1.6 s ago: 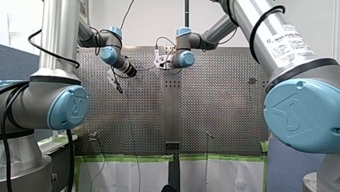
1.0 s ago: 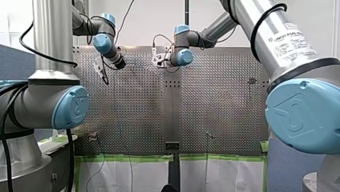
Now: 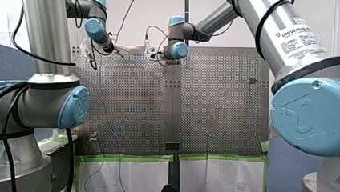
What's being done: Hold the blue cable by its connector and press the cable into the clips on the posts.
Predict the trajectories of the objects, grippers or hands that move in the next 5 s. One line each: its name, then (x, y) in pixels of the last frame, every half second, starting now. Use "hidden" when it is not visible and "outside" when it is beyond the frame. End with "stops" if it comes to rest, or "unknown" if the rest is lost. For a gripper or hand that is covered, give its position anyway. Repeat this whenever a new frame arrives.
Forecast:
robot's left gripper: (110, 49) (109, 51) (109, 55) (108, 54) stops
robot's right gripper: (151, 56) (149, 52) (149, 49) (150, 52) (153, 53) (156, 54) (158, 54) (162, 55) stops

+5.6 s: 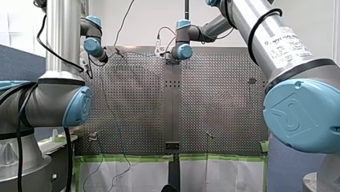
blue cable: (116, 121) (116, 121) (122, 120) stops
robot's left gripper: (105, 58) (108, 61) (110, 54) (115, 43) (114, 49) (114, 48) (114, 48) (115, 48) (118, 48) (131, 48) (130, 53)

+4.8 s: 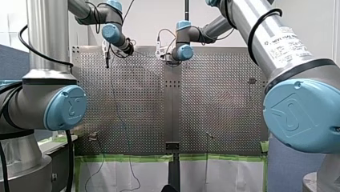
blue cable: (123, 120) (123, 120) (124, 120) (122, 120) (123, 120) (124, 120) (119, 121) (117, 121) (114, 122) (108, 119) (106, 116)
robot's left gripper: (131, 50) (130, 53) (130, 52) (130, 51) (129, 52) (131, 53) (135, 67) (139, 81) (145, 96) (150, 108) (156, 119)
robot's right gripper: (164, 57) (164, 57) (164, 57) (165, 57) (165, 57) (165, 61) (168, 71) (171, 79) (176, 90) (181, 110) (188, 134)

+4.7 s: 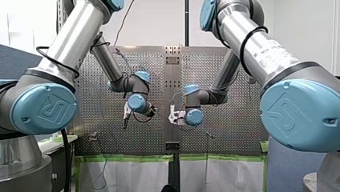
blue cable: (105, 118) (107, 115) (109, 114) (113, 112) (117, 110) (121, 110) (126, 109) (130, 108) (133, 107) (137, 106) (139, 106)
robot's left gripper: (152, 112) (158, 123) (160, 134) (164, 136) (171, 143) (182, 151) (186, 154) (187, 143) (193, 138) (196, 130) (198, 138)
robot's right gripper: (184, 119) (191, 142) (199, 148) (210, 151) (218, 147) (228, 145) (235, 145) (237, 145) (240, 143) (243, 140) (245, 139)

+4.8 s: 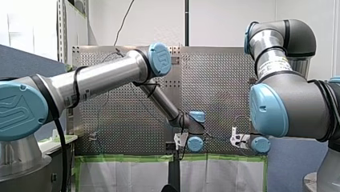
robot's right gripper: (244, 140) (247, 138) (246, 137) (246, 136) (245, 141) (245, 139) (245, 141) (244, 138) (244, 134) (245, 131) (245, 130)

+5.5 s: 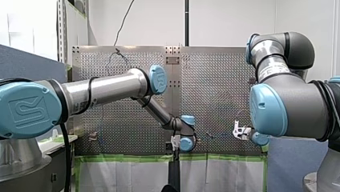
robot's left gripper: (194, 136) (195, 133) (197, 140) (199, 141) (201, 136) (210, 136) (210, 137) (209, 139) stops

